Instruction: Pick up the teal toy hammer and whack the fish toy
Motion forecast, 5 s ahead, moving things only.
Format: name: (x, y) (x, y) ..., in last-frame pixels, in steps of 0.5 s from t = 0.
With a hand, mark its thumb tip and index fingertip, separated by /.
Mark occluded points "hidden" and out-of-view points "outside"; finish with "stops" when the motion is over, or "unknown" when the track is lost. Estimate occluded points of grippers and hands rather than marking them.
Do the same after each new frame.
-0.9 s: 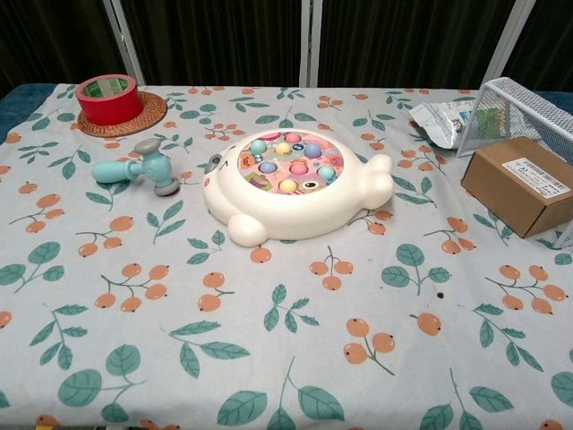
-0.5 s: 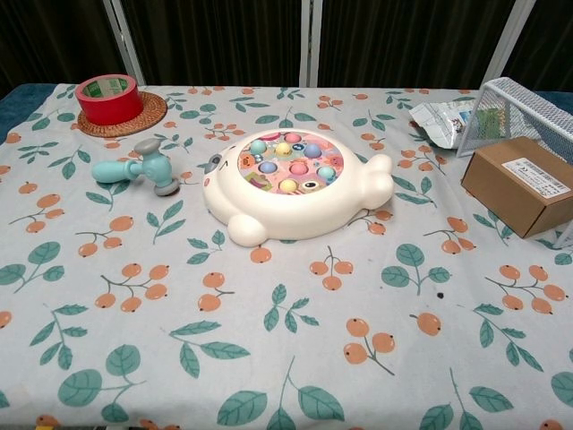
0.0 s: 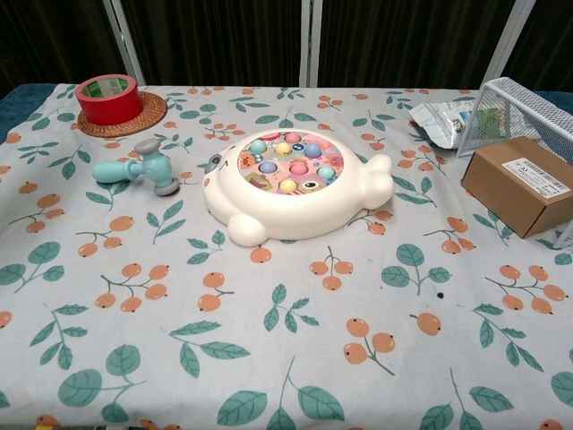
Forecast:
teal toy hammer: (139, 168) (139, 168) (139, 168) (139, 168) (139, 168) (134, 158) (136, 134) (165, 108) (211, 105) (231, 120) (231, 112)
black and silver robot hand: outside (97, 161)/(123, 130) (130, 178)/(148, 142) (141, 181)/(151, 143) (141, 178)/(148, 144) (139, 167)/(146, 135) (146, 143)/(153, 110) (178, 117)/(185, 84) (224, 112)/(232, 80) (243, 129)/(252, 96) (244, 119)/(251, 86)

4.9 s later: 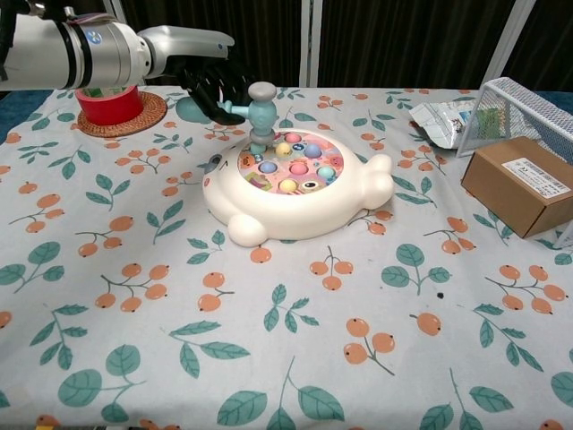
teal toy hammer: (232, 114) (227, 106) (234, 126) (235, 133) (194, 131) (140, 147) (131, 164) (132, 168) (132, 173) stops
black and silver robot hand: (244, 120)/(252, 88) (241, 113)/(248, 81) (246, 134)/(255, 100) (248, 142)/(256, 107) (207, 140)/(214, 105) (152, 156)/(158, 122) (140, 175)/(147, 142) (130, 181)/(147, 145) (130, 184)/(144, 150) (125, 187)/(146, 147) outside

